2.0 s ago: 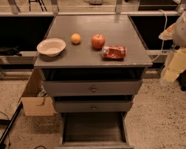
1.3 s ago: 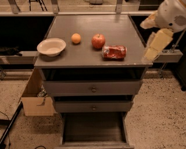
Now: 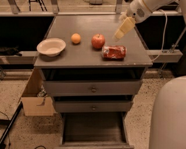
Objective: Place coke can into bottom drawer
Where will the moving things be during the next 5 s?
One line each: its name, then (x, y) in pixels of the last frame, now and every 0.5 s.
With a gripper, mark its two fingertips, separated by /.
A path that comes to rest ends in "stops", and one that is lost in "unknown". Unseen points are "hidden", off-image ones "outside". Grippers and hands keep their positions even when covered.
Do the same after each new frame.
robot gripper with yellow fingers: (115, 40)/(119, 18) (114, 40)/(122, 20) (112, 45)/(124, 26) (109, 49)/(124, 31) (106, 49)/(121, 30) (106, 53)/(121, 34) (105, 55)/(118, 39) (105, 54)/(115, 42) (106, 52)/(113, 44) (107, 52)/(113, 45) (108, 52)/(113, 45)

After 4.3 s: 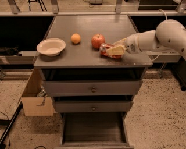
red coke can: (111, 51) (112, 51) (119, 52) (130, 61) (139, 80) (139, 90) (130, 89) (118, 94) (115, 102) (113, 103) (108, 105)
robot gripper with yellow fingers: (106, 52)/(112, 45) (107, 52)/(113, 45) (114, 52)/(119, 45) (125, 63)/(131, 53) (134, 83)/(140, 71) (134, 92)/(140, 80) (125, 91)/(131, 81) (114, 95)/(120, 87) (110, 102)/(117, 95) (109, 103)/(116, 97) (104, 105)/(111, 100)

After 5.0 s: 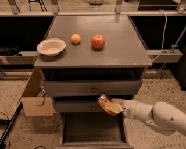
red coke can: (108, 105) (106, 109) (107, 111) (106, 113) (104, 118) (104, 125) (104, 130) (103, 131) stops
robot gripper with yellow fingers: (104, 105)/(111, 100) (103, 109)/(109, 103) (103, 111)/(110, 106) (103, 113)/(109, 108) (101, 118)/(107, 113) (101, 125)/(107, 121) (100, 129)/(107, 126) (100, 130)/(106, 127) stops

